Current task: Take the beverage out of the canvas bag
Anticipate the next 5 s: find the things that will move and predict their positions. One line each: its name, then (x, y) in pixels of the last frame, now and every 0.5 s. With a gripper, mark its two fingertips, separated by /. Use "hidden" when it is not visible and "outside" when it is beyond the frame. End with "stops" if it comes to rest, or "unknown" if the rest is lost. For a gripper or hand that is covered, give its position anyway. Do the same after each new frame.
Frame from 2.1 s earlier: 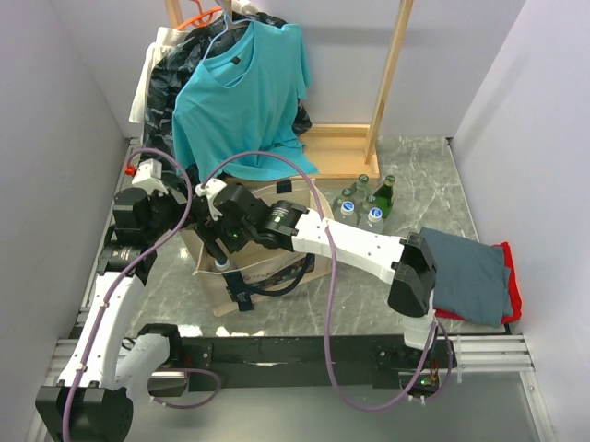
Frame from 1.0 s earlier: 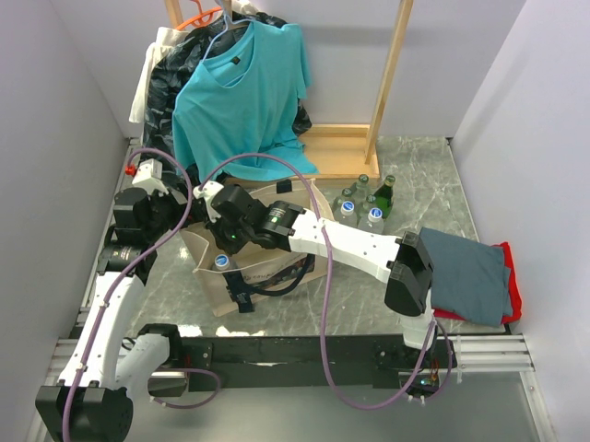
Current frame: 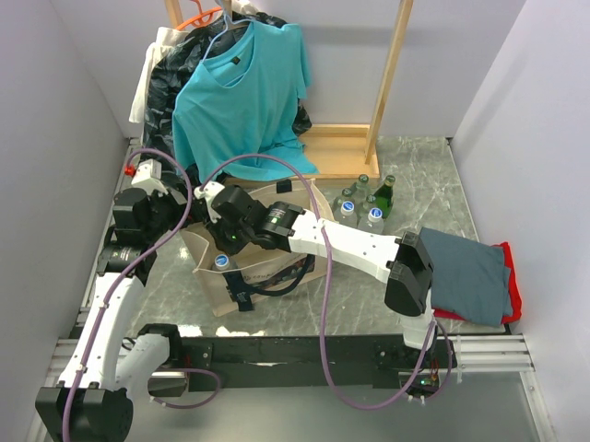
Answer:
robot's right gripper: (218, 248)/(222, 245) (212, 251)/(230, 234) (214, 253)/(235, 234) (216, 258)/(239, 236) (220, 263)/(242, 241) (223, 259)/(246, 236) (229, 278)/(252, 256) (229, 282)/(252, 261) (215, 280)/(237, 256) (212, 276)/(225, 261) (216, 269)/(224, 260)

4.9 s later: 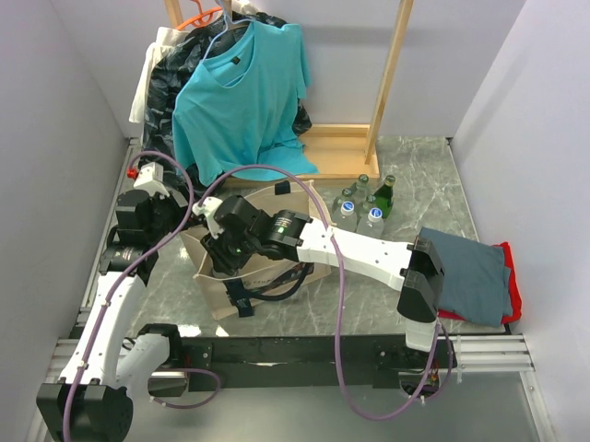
blue-labelled water bottle: (229, 277) (230, 276) (239, 267) (243, 250) (245, 242) (251, 235) (260, 228) (268, 220) (290, 207) (314, 200) (342, 202)
robot's right gripper: (216, 270)/(224, 260) (218, 265)/(226, 256) (228, 253)/(236, 244) (229, 234)/(238, 225) (231, 225)/(241, 216) (239, 216)/(250, 207) (249, 208)/(260, 199) (256, 198)/(268, 189) (282, 178)/(295, 170) (308, 171)/(322, 163) (346, 164)/(361, 159)

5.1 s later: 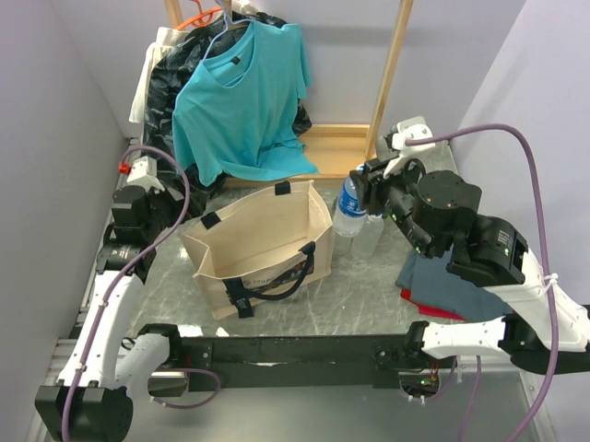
blue-labelled water bottle: (351, 203) (361, 221) (362, 240) (360, 249) (355, 247) (348, 249) stops
robot's left gripper: (179, 202)/(206, 194) (160, 198)/(189, 186) (148, 203)/(178, 190) (150, 208)/(180, 195) (150, 210)/(181, 197) (152, 214)/(182, 201) stops
robot's right gripper: (353, 169)/(368, 164) (362, 188)/(377, 183) (361, 211)/(375, 207) (359, 229)/(372, 226) (357, 223)/(369, 222) (350, 224)/(362, 223) (346, 224)/(358, 223) (346, 222)/(358, 222) (344, 224)/(356, 223) (339, 218)/(355, 218) (343, 212)/(365, 212)

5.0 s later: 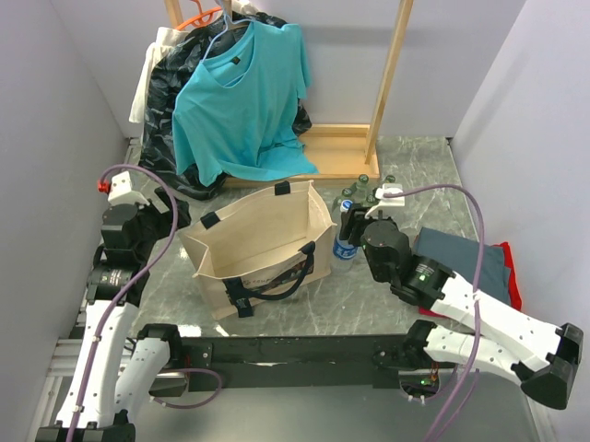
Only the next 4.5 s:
robot's left gripper: (155, 214)/(185, 202) (153, 208)/(184, 198) (155, 205)/(186, 195) (162, 205)/(192, 197) (167, 206)/(197, 199) (170, 209)/(199, 202) (170, 208)/(200, 201) (167, 209)/(197, 201) (155, 199)/(187, 188) (156, 185)/(187, 175)
robot's right gripper: (343, 213)/(364, 213) (363, 202)/(396, 205) (380, 202)/(417, 208) (358, 206)/(394, 205) (302, 222)/(332, 205) (259, 261)/(282, 235) (258, 290)/(275, 260) (276, 283)/(295, 253) (353, 214)/(390, 208) (390, 197)/(425, 206)

